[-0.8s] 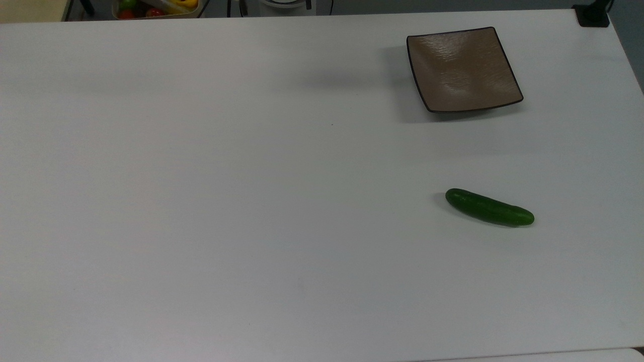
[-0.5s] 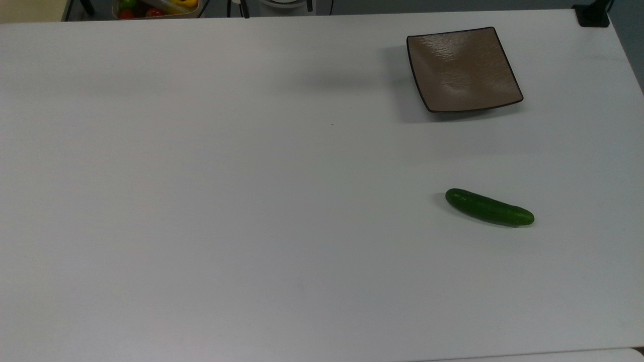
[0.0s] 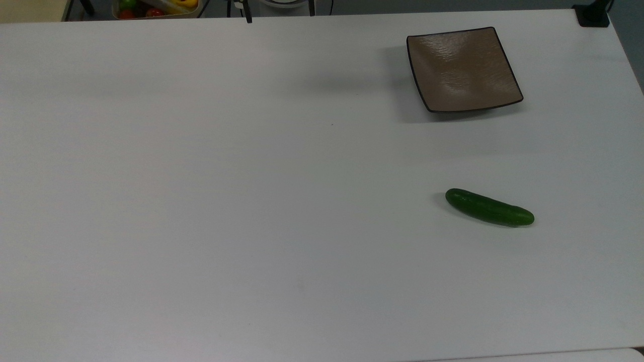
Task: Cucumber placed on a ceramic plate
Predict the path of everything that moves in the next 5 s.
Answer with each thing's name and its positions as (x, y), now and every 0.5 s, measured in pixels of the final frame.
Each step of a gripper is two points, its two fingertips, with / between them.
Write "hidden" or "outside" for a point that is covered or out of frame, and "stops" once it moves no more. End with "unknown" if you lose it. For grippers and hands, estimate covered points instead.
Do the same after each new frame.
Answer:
gripper: (253, 18)/(309, 12) (257, 27)/(312, 18) (293, 64)/(339, 42) (355, 93)/(393, 66) (413, 129)/(445, 100) (443, 165)/(470, 139) (461, 194)/(485, 168) (463, 211)/(485, 187) (465, 213)/(484, 192) (467, 212)/(482, 195) (470, 210)/(480, 198)

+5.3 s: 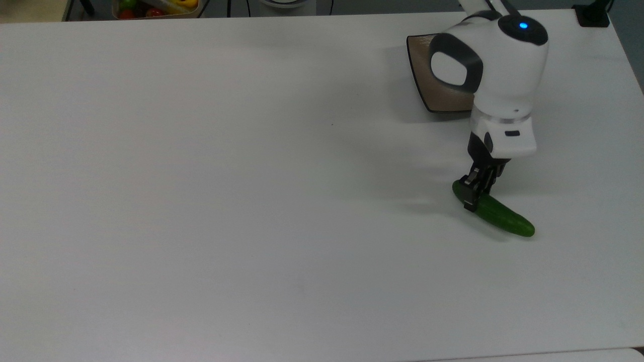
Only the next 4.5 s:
green cucumber: (493, 210) (488, 160) (467, 73) (459, 43) (464, 49) (463, 63) (459, 69) stops
gripper: (472, 206)/(484, 195) (467, 158)/(481, 148) (439, 55)/(457, 47) (431, 14)/(451, 8) (451, 30)/(471, 26) (451, 44)/(479, 40) (446, 32)/(489, 26) outside outside outside/(313, 4)

